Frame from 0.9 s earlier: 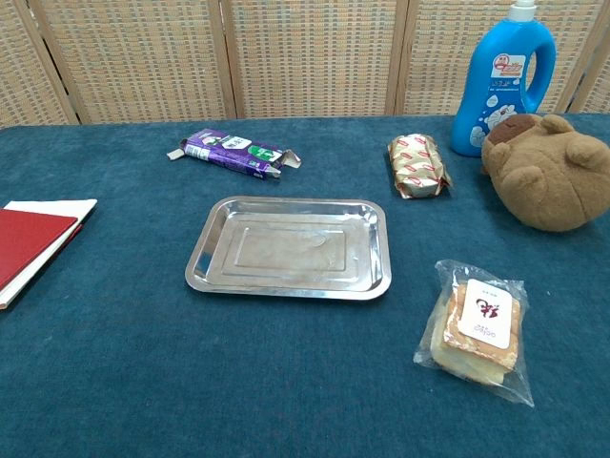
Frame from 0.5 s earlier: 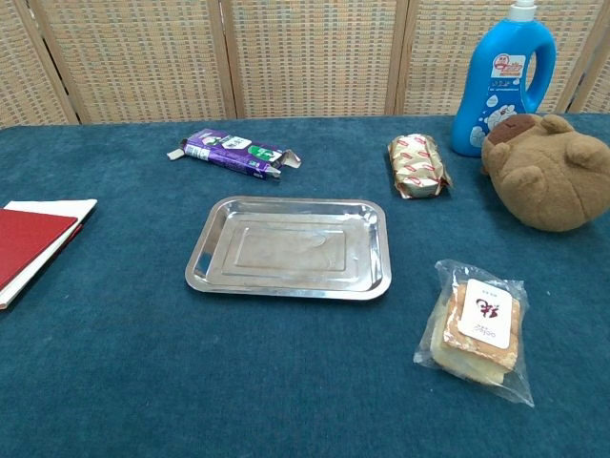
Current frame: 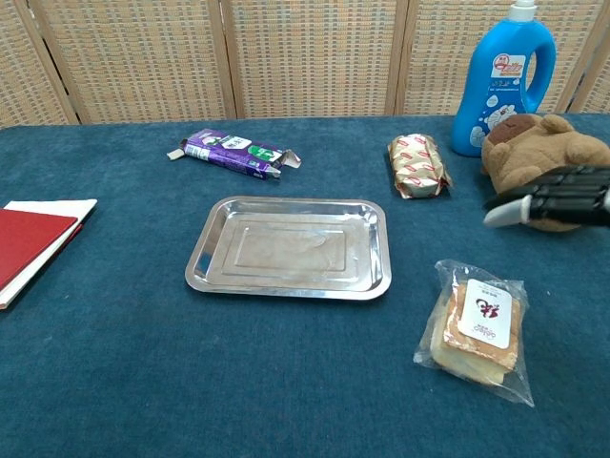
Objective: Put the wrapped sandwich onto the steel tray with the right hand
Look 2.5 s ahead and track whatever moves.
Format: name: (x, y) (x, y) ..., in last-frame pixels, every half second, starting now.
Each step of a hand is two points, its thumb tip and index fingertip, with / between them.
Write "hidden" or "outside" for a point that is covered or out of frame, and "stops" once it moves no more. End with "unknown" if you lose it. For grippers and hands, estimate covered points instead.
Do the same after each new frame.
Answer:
wrapped sandwich: (476, 330) (476, 330) (494, 322) (317, 222) (300, 231) (293, 235)
five-fingered robot hand: (608, 281)/(486, 221) (551, 389)/(408, 330) (539, 354)/(433, 318) (350, 249)/(273, 227) (317, 235)/(220, 195) (410, 157)/(316, 80)

